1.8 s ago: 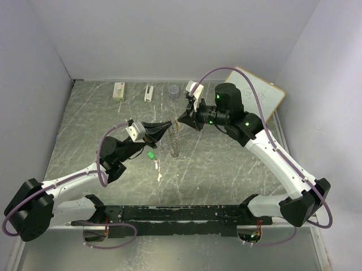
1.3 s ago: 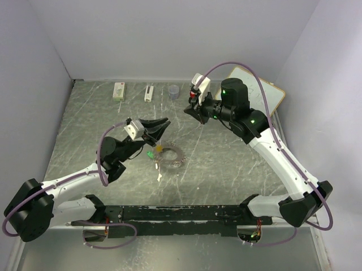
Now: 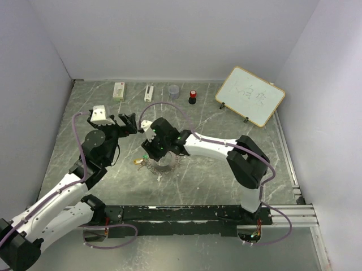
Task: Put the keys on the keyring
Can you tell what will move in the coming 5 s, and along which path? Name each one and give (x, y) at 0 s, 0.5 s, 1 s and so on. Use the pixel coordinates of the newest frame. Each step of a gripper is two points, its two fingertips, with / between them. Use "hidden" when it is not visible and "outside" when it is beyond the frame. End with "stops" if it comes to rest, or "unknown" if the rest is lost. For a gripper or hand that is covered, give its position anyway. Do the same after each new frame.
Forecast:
metal disc with keyrings: (162, 159) (162, 159) (162, 159) (164, 160) (169, 159) (174, 151) (178, 143) (182, 138) (178, 139) stops
key with yellow tag: (139, 162) (139, 162) (139, 162) (140, 162) (147, 157) (162, 142) (173, 133) (174, 131) stops
robot's left gripper: (113, 115)/(132, 113) (109, 115)/(128, 112) (107, 115)/(126, 112) (106, 115)/(125, 112) (106, 115)/(125, 112) (115, 115)/(133, 115) (138, 117)/(152, 123) (156, 122)/(165, 132) (162, 128)/(170, 139) (171, 129)/(177, 140) (173, 126)/(177, 134)
robot's right gripper: (150, 156)/(156, 149) (143, 154)/(149, 147) (142, 158)/(146, 152) (144, 159)/(145, 158) (149, 151)/(150, 151) (163, 140)/(164, 139) (175, 125)/(176, 124) stops

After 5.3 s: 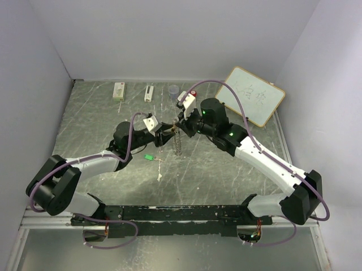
metal disc with keyrings: (177, 138) (178, 138) (178, 137) (177, 136) (172, 130) (174, 131) (175, 131) stops
key with yellow tag: (174, 128) (173, 126) (171, 124) (171, 123) (170, 115) (171, 116) (172, 117) (173, 117) (174, 117) (175, 118) (177, 118)
robot's left gripper: (174, 126)/(177, 133) (175, 128)/(175, 128) (172, 126)/(172, 126) (171, 125)/(171, 125) (171, 116)/(171, 116) (173, 118)/(173, 118) (174, 119)/(174, 119) (174, 119)/(174, 119) (176, 119)/(176, 119) (181, 119)/(181, 119) (180, 121)/(180, 121)
robot's right gripper: (176, 124)/(176, 123) (177, 124)/(178, 123) (178, 123)/(179, 123) (180, 122)/(181, 122) (183, 121)/(188, 116) (186, 123)/(192, 118) stops

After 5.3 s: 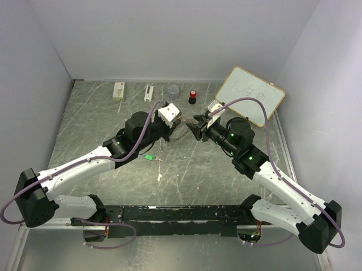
metal disc with keyrings: (178, 131) (179, 133) (181, 138) (183, 150) (183, 147) stops
key with yellow tag: (179, 119) (179, 122) (180, 126) (181, 131) (180, 133) (179, 133) (179, 133) (180, 133) stops
robot's left gripper: (180, 121)/(180, 121) (181, 127)/(181, 127) (182, 129)/(182, 129) (183, 134)/(183, 134) (183, 135)/(183, 135) (182, 136)/(182, 136) (182, 136)/(182, 136) (182, 135)/(182, 135) (183, 134)/(183, 134) stops
robot's right gripper: (187, 122)/(193, 116) (191, 120)/(199, 112) (191, 121)/(199, 111) (184, 128)/(191, 117) (182, 130)/(188, 120) (181, 132)/(186, 121) (180, 132)/(186, 121) (181, 131)/(187, 120) (189, 131)/(195, 123) (188, 134)/(193, 126) (186, 134)/(191, 127)

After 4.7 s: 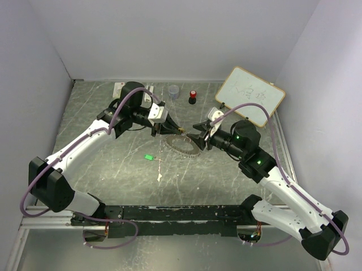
metal disc with keyrings: (183, 145) (182, 146) (182, 145) (183, 144) (183, 142) (184, 139) (186, 135) (190, 131) (192, 129) (189, 129) (191, 126)
key with yellow tag: (181, 130) (181, 130) (181, 129) (180, 127) (177, 125) (176, 123) (179, 120) (182, 119) (184, 119) (183, 120) (186, 116)
robot's left gripper: (182, 133)/(182, 133) (182, 132)/(182, 132) (183, 132)/(183, 132) (183, 131)/(183, 131) (180, 129)/(180, 129) (177, 124)/(177, 124) (181, 121)/(181, 121) (181, 117)/(181, 117) (183, 120)/(183, 120) (183, 119)/(183, 119) (176, 115)/(183, 124)
robot's right gripper: (187, 134)/(192, 126) (186, 135)/(190, 127) (183, 133)/(186, 127) (184, 130)/(184, 130) (183, 128)/(184, 127) (184, 123)/(184, 122) (187, 119)/(188, 119) (189, 116)/(190, 116) (192, 114)/(193, 113) (193, 114)/(193, 114) (197, 110)/(198, 109)

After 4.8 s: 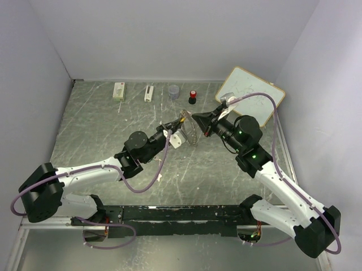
metal disc with keyrings: (189, 128) (194, 120) (190, 128) (189, 133) (190, 132) (187, 132) (183, 134) (186, 134) stops
key with yellow tag: (183, 119) (194, 110) (191, 120) (188, 123) (186, 123) (185, 124) stops
robot's left gripper: (182, 118)/(183, 119) (166, 111)/(175, 120) (171, 107)/(176, 117) (181, 113)/(184, 123) (178, 113)/(181, 120) (182, 119)/(183, 128) (184, 120)/(184, 128) (185, 119)/(186, 126) (186, 122)/(186, 122) stops
robot's right gripper: (193, 114)/(194, 113) (199, 108)/(199, 107) (194, 113)/(195, 113) (193, 116)/(193, 115) (192, 117)/(192, 117) (191, 118)/(191, 118) (189, 118)/(190, 118) (188, 119)/(189, 118) (189, 118)/(189, 118) (188, 119)/(190, 117) (191, 119)/(196, 112)

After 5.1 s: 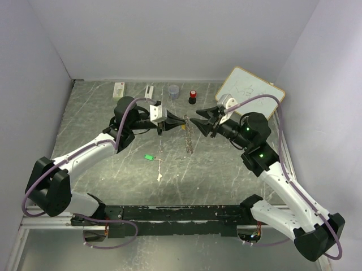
robot's right gripper: (191, 118)/(196, 111) (186, 123)/(191, 116) (184, 123)/(188, 117) (182, 121)/(185, 115) (182, 123)/(185, 118) (183, 123)/(184, 122) (184, 122)/(185, 121) (186, 119)/(186, 119) stops

